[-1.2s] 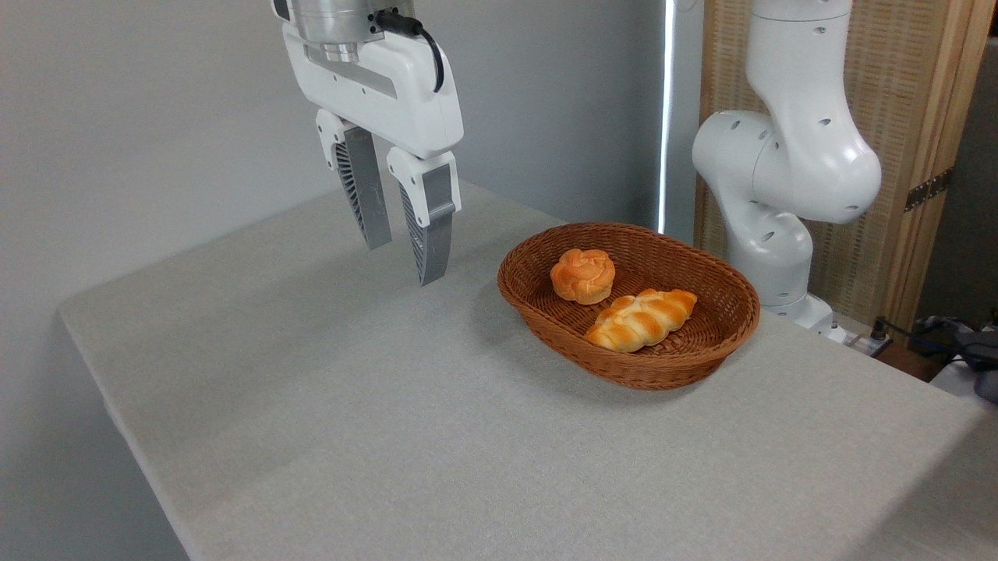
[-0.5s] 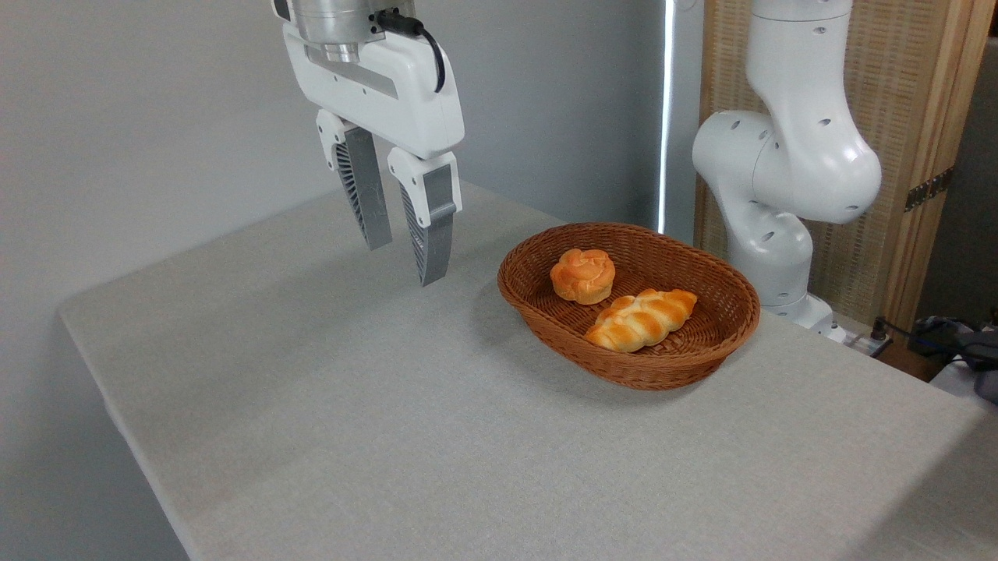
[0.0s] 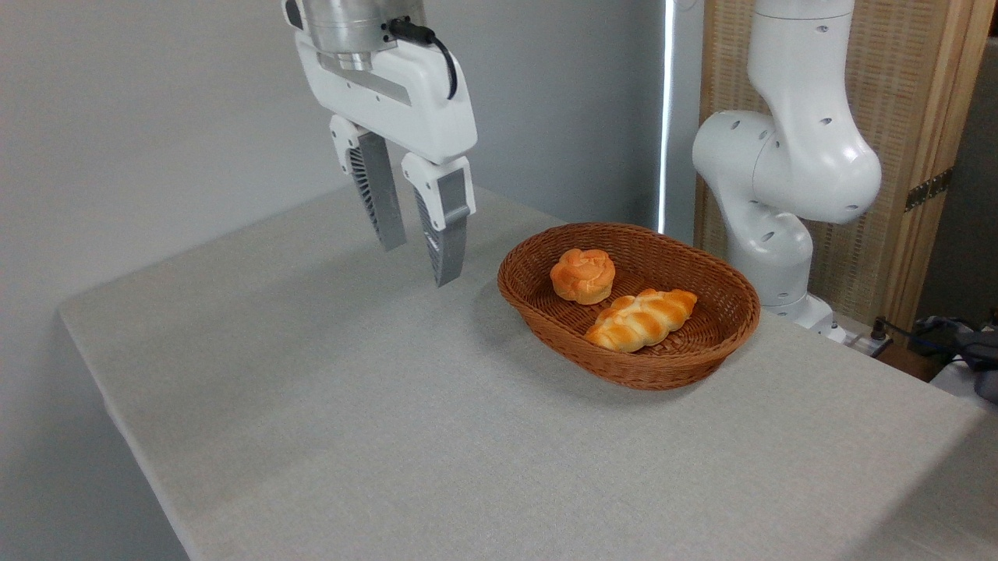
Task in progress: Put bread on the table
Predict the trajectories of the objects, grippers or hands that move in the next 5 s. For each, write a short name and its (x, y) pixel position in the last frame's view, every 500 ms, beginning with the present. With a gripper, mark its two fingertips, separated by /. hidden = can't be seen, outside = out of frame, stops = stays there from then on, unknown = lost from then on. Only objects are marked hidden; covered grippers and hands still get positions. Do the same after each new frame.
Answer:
white gripper with grey fingers: (395, 245)/(448, 280) (449, 238)/(501, 272) (507, 235)/(552, 273) (539, 236)/(576, 269) (560, 229)/(591, 261) (573, 244)/(600, 275) (563, 250)/(589, 281) (565, 257)/(590, 287) (568, 262)/(590, 288) stops

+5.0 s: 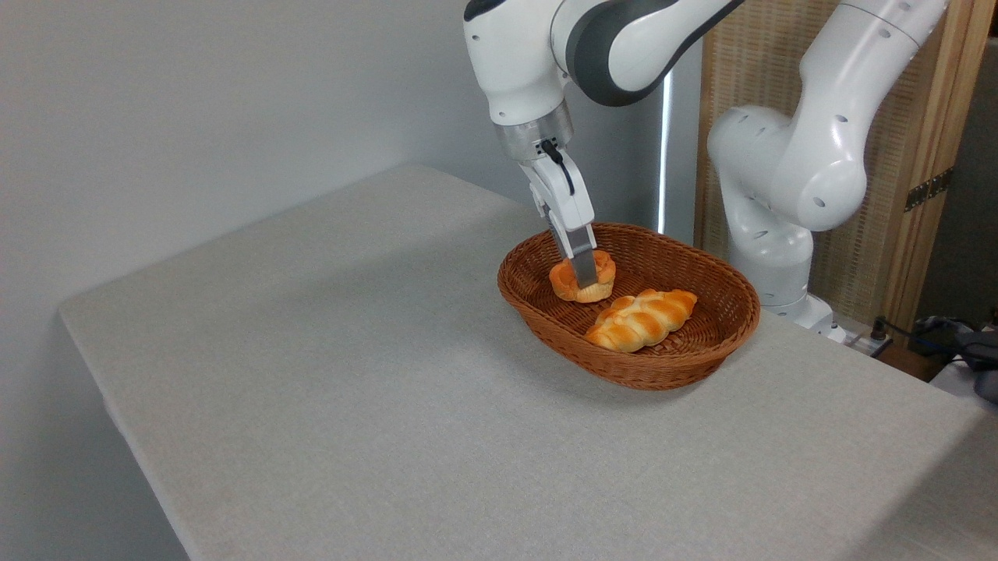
round orange bread bun: (582, 276) (538, 257) (485, 252) (415, 316) (388, 354) (373, 380) stops
white gripper with grey fingers: (572, 268)/(588, 284) (529, 248)/(544, 263) (474, 242)/(493, 259) (404, 304)/(423, 323) (377, 341)/(396, 363) (368, 324)/(390, 360) (366, 296)/(400, 331) (364, 268)/(410, 301) (358, 256)/(410, 289) (347, 267)/(398, 301) (348, 268)/(400, 302)

